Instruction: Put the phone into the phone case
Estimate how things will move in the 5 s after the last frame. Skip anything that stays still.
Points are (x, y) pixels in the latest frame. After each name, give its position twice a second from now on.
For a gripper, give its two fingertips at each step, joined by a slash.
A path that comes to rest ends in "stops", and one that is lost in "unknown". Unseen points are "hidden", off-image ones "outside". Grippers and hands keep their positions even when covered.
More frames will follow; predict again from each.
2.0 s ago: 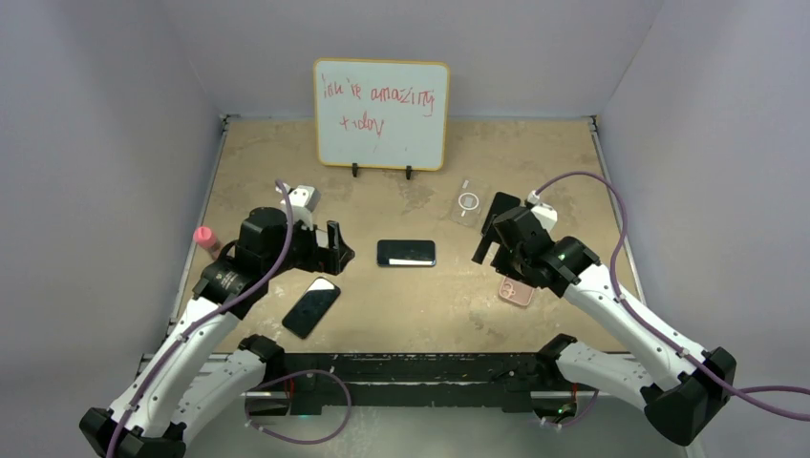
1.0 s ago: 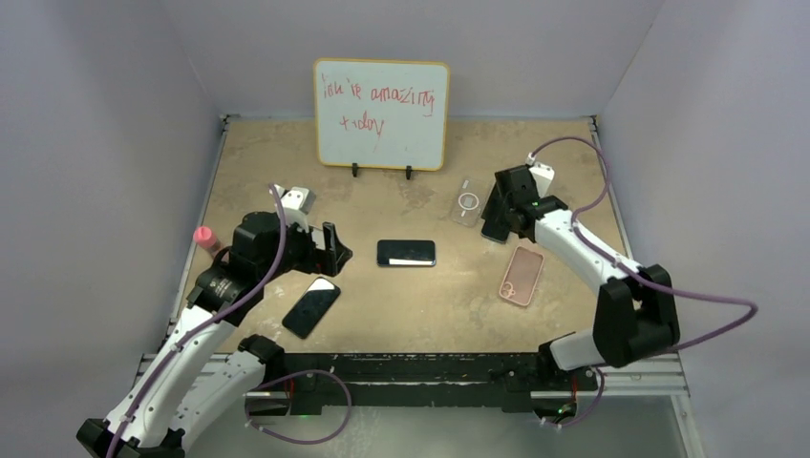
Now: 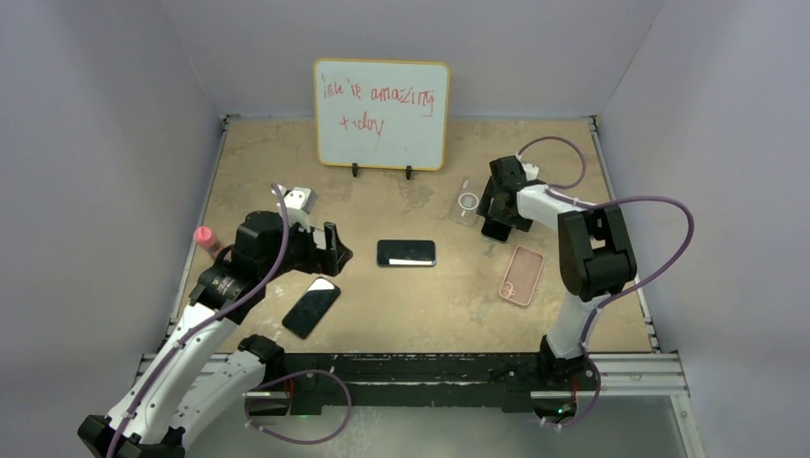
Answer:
black smartphone: (500, 218) (502, 221) (504, 224) (509, 228) (512, 229) (513, 239) (500, 262) (472, 279) (462, 283) (451, 286) (429, 294)
clear phone case with white ring: (468, 202) (468, 202) (468, 202) (468, 202) (468, 203) (465, 204) (423, 217) (390, 266) (397, 286) (404, 306) (405, 307)
robot's left gripper: (317, 244)/(351, 252) (342, 240)/(372, 245) (404, 201)/(428, 206) (442, 197)/(459, 200) (448, 203)/(459, 205) (452, 208)/(453, 208) (404, 220)/(405, 220) (361, 282)/(362, 282) (377, 310)/(378, 310) (395, 316)/(410, 317) (365, 277)/(395, 273)
robot's right gripper: (489, 215)/(519, 226) (492, 214)/(516, 222) (491, 218)/(515, 227) (495, 225)/(519, 234) (500, 222)/(524, 233) (502, 232)/(526, 243) (487, 256)/(511, 266) (457, 277)/(481, 284) (444, 285)/(468, 291) (439, 283)/(462, 289) (414, 291)/(437, 296)

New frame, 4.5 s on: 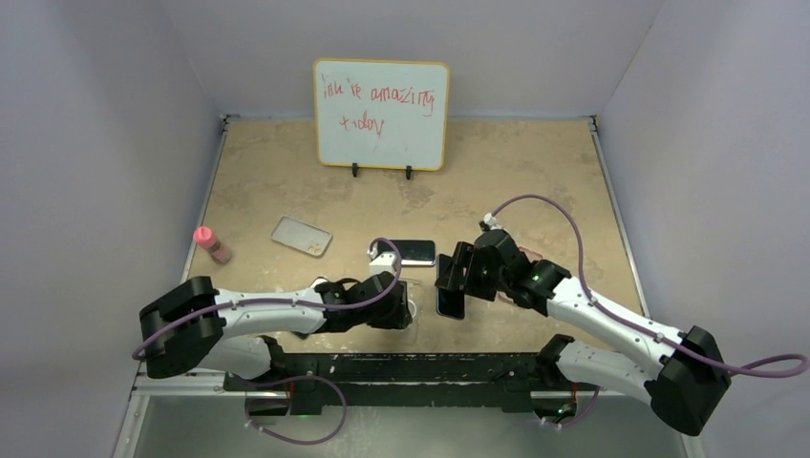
black smartphone: (451, 286) (427, 295) (406, 303) (401, 308) stops
robot's left gripper: (395, 316)/(411, 318) (363, 276)/(394, 272) (338, 266)/(372, 267) (334, 268)/(368, 269) (333, 274)/(366, 275) (343, 278)/(372, 279) (362, 304)/(381, 305) (376, 312)/(390, 312) (386, 311)/(392, 311) stops
robot's right gripper: (438, 283)/(461, 290) (412, 292)/(436, 297) (392, 300)/(417, 305) (389, 304)/(414, 311) (385, 303)/(414, 310) (387, 299)/(415, 305) (407, 307)/(428, 309) (417, 312)/(431, 315) (411, 314)/(419, 316) stops

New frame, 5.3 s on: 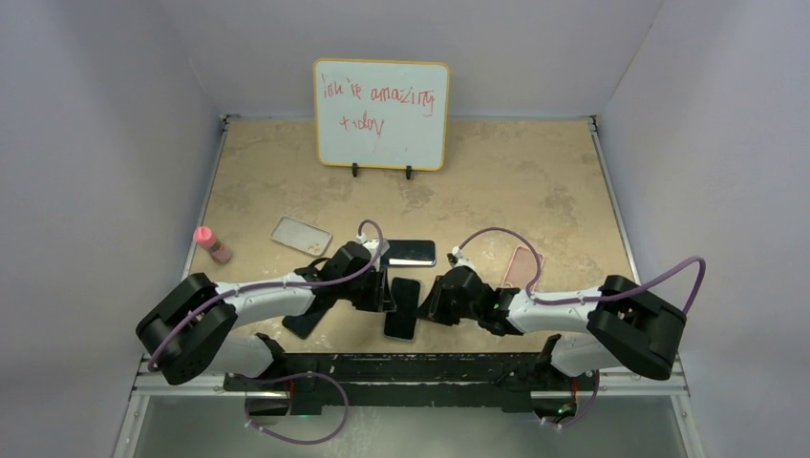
black smartphone: (402, 309) (407, 309) (410, 320) (413, 321) (411, 320) (409, 320) (409, 320) (408, 314) (408, 304) (404, 291) (402, 289)
clear phone case with white ring: (402, 309) (407, 309) (410, 320) (413, 321) (411, 320) (409, 320) (409, 320) (408, 314) (408, 304) (404, 291) (402, 289)
robot's left gripper: (390, 307)/(396, 308) (395, 309)/(400, 310) (396, 323)/(400, 323) (395, 321)/(403, 321) (396, 319)/(399, 319) (395, 320)/(396, 320) (394, 320)/(395, 320) (398, 317)/(399, 316) (385, 279)/(406, 282) (387, 264)/(402, 275) (395, 254)/(402, 267)
robot's right gripper: (416, 313)/(420, 314) (415, 311)/(424, 315) (413, 306)/(424, 312) (414, 301)/(428, 306) (408, 305)/(427, 312) (403, 306)/(419, 313) (406, 313)/(414, 318) (411, 316)/(412, 317) (414, 301)/(415, 301) (411, 290)/(411, 290) (406, 290)/(406, 290)

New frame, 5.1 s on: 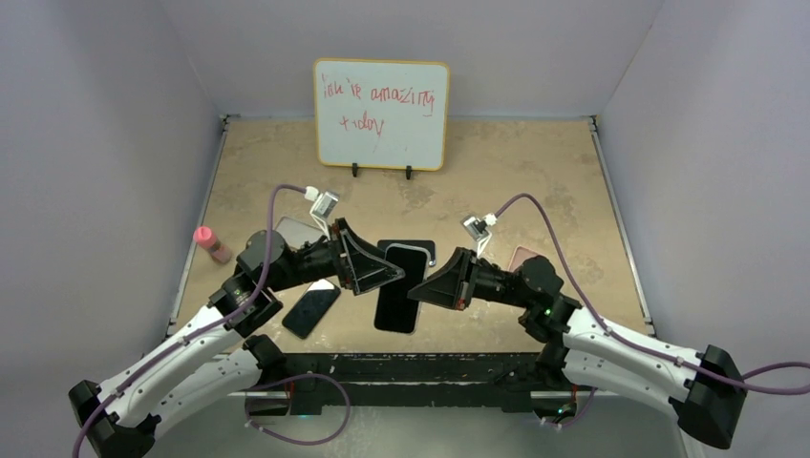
robot's left gripper: (396, 257)/(403, 270) (390, 253)/(395, 267) (397, 259)/(399, 269) (398, 264)/(399, 266) (391, 263)/(393, 265) (392, 263)/(392, 265) (393, 260)/(394, 261) (395, 269)/(394, 275) (399, 272)/(400, 273) (392, 280)/(396, 285) (395, 292)/(396, 293)
robot's right gripper: (408, 291)/(408, 290) (409, 295)/(409, 294) (408, 302)/(407, 301) (405, 296)/(404, 292) (398, 287)/(398, 287) (404, 292)/(403, 292) (403, 291)/(403, 290) (404, 289)/(404, 289) (399, 288)/(399, 288) (410, 272)/(410, 271) (408, 270)/(408, 270)

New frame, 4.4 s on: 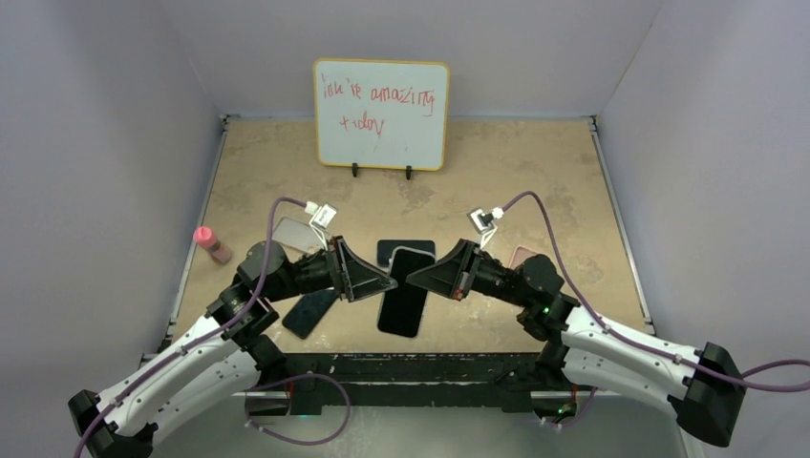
black smartphone: (406, 292) (410, 285) (414, 277) (418, 271) (414, 285) (409, 299) (407, 293) (405, 286) (414, 269) (446, 234) (461, 219)
clear phone case with white ring: (406, 292) (410, 285) (414, 277) (418, 271) (414, 285) (409, 299) (407, 293) (405, 286) (414, 269) (446, 234) (462, 219)
robot's left gripper: (392, 276)/(397, 281) (395, 292)/(396, 292) (392, 291)/(396, 296) (397, 297)/(398, 298) (393, 283)/(399, 287) (406, 272)/(407, 273) (400, 256)/(402, 257) (394, 256)/(396, 256) (368, 248)/(390, 253) (341, 264)/(373, 275) (338, 264)/(372, 276)
robot's right gripper: (407, 276)/(407, 276) (408, 270)/(408, 269) (415, 259)/(415, 259) (419, 255)/(419, 254) (415, 271)/(416, 270) (406, 286)/(406, 285) (408, 296)/(409, 293) (410, 297)/(410, 297) (416, 289)/(417, 289) (452, 234)/(453, 234) (467, 224)/(468, 225)

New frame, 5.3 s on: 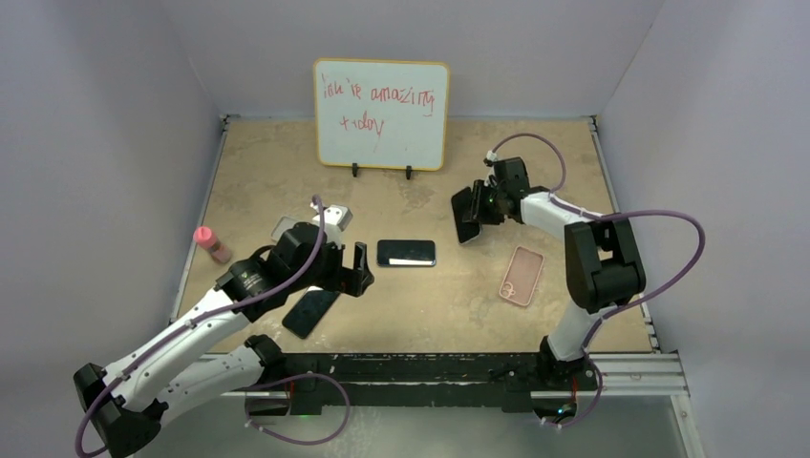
black smartphone with silver edge: (406, 253) (406, 253) (406, 253) (406, 253) (406, 253) (406, 253) (403, 257) (400, 260) (399, 261) (399, 263) (416, 274)
robot's left gripper: (337, 267)/(372, 278) (333, 267)/(370, 276) (344, 262)/(380, 270) (361, 243)/(395, 247) (354, 277)/(384, 272) (356, 283)/(384, 277) (356, 284)/(381, 277) (341, 272)/(370, 265) (299, 246)/(335, 239) (291, 251)/(327, 243) (302, 255)/(337, 249)
robot's right gripper: (465, 219)/(474, 220) (466, 214)/(496, 218) (476, 229)/(508, 240) (462, 250)/(489, 259) (426, 241)/(452, 243) (404, 230)/(428, 228) (398, 249)/(420, 244) (398, 273)/(423, 261) (390, 272)/(417, 254) (387, 268)/(411, 251) (406, 276)/(428, 264)

